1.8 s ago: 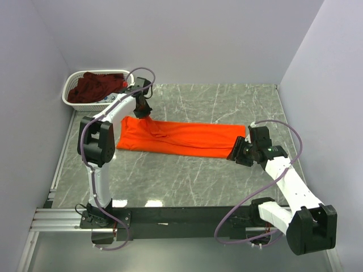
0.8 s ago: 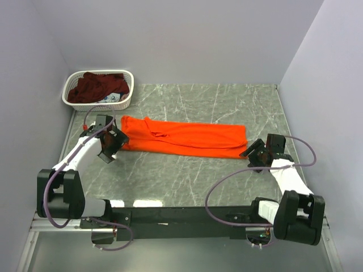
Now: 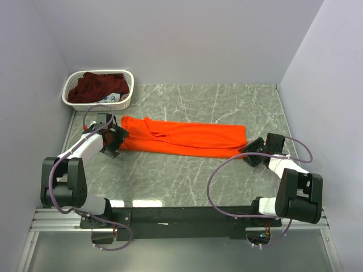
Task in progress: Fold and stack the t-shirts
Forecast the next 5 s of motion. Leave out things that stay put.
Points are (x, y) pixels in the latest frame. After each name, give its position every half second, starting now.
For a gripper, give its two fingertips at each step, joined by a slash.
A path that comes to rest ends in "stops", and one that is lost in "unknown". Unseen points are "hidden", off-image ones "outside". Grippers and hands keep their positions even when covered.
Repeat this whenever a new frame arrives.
orange t-shirt: (180, 138) (180, 138) (181, 142) (181, 147) stops
robot's left gripper: (119, 152)/(128, 138) (118, 154)/(124, 144) (118, 151)/(118, 151) (114, 164)/(116, 161) (101, 168)/(112, 153) (106, 161)/(120, 150) (104, 157)/(121, 146) stops
robot's right gripper: (240, 150)/(244, 158) (242, 154)/(244, 158) (246, 159)/(246, 159) (251, 167)/(251, 168) (254, 162)/(258, 168) (230, 160)/(232, 161) (224, 162)/(226, 162) (224, 158)/(226, 159) (218, 143)/(224, 145) (202, 160)/(213, 156) (192, 160)/(202, 152)

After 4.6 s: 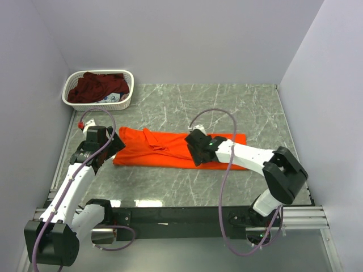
robot's right gripper: (200, 160)/(211, 155) (192, 160)/(202, 153) (190, 160)/(199, 152) (191, 151)/(200, 142) (205, 133)/(214, 127) (222, 154)/(233, 153) (232, 150)/(245, 163) (234, 149)/(244, 163) (235, 149)/(244, 163) (234, 136)/(243, 150) (241, 131)/(252, 144)

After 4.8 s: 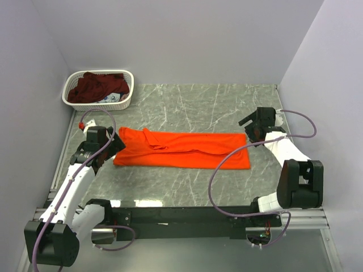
robot's left gripper: (105, 155)/(122, 144) (108, 165)/(123, 153) (112, 169)/(122, 157) (116, 166)/(120, 160) (115, 167)/(115, 166) (108, 176)/(116, 163) (96, 164)/(107, 149) (94, 157)/(107, 144) (95, 155)/(109, 143) (105, 153)/(120, 142) (132, 159)/(148, 152)
robot's right gripper: (241, 125)/(250, 138) (247, 153)/(256, 165) (243, 161)/(249, 171) (245, 164)/(248, 169) (251, 171)/(251, 171) (253, 166)/(259, 174) (223, 155)/(227, 156) (204, 161)/(206, 162) (202, 156)/(204, 156) (186, 160)/(195, 154) (186, 160)/(195, 152)

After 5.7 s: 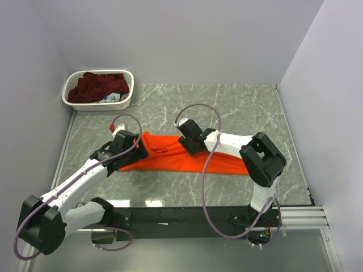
robot's left gripper: (132, 160)/(147, 153) (132, 160)/(145, 154) (127, 158)/(133, 155) (119, 163)/(123, 159) (111, 161)/(124, 150) (107, 149)/(122, 139) (108, 149)/(122, 140) (107, 149)/(121, 140) (108, 150)/(122, 140) (111, 149)/(124, 140) (133, 144)/(140, 138)
robot's right gripper: (193, 150)/(202, 143) (200, 148)/(209, 143) (208, 153)/(215, 153) (230, 148)/(236, 151) (227, 144)/(234, 147) (168, 141)/(173, 139) (155, 147)/(159, 144) (159, 149)/(159, 149) (158, 143)/(158, 143) (160, 149)/(160, 149) (160, 145)/(160, 145)

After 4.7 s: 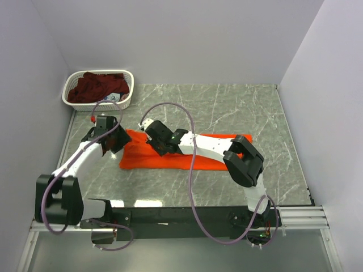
robot's left gripper: (123, 146)/(131, 139) (139, 139)/(146, 133) (146, 139)/(149, 136) (147, 137)/(147, 137) (146, 129)/(146, 129) (144, 128)/(144, 128) (146, 120)/(146, 120) (145, 125)/(145, 125) (141, 130)/(141, 130) (138, 139)/(138, 139) (135, 144)/(136, 143)
robot's right gripper: (160, 149)/(160, 149) (162, 146)/(162, 146) (161, 148)/(161, 148) (161, 148)/(161, 148) (164, 144)/(164, 144) (165, 143)/(165, 143) (166, 141)/(166, 141) (167, 141)/(167, 141) (166, 145)/(166, 145) (164, 148)/(164, 148) (163, 156)/(166, 153)

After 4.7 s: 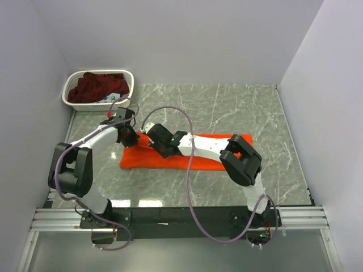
orange t-shirt: (186, 151) (186, 151) (186, 151) (186, 151) (186, 151) (187, 150) (187, 168) (187, 166) (187, 166) (187, 164) (184, 149)
robot's left gripper: (136, 144)/(136, 144) (130, 140)/(135, 136) (142, 140)/(142, 140) (133, 143)/(136, 140) (126, 145)/(137, 138) (130, 155)/(136, 151) (136, 125)/(146, 122) (146, 112)/(159, 109) (158, 118)/(166, 114) (165, 132)/(170, 130) (168, 113)/(177, 111)
robot's right gripper: (164, 152)/(165, 151) (161, 153)/(164, 150) (163, 147)/(164, 146) (176, 153)/(178, 153) (202, 158)/(207, 157) (210, 163)/(215, 163) (185, 194)/(190, 191) (184, 193)/(191, 190) (205, 186)/(213, 184) (207, 188)/(215, 187) (206, 181)/(214, 181)

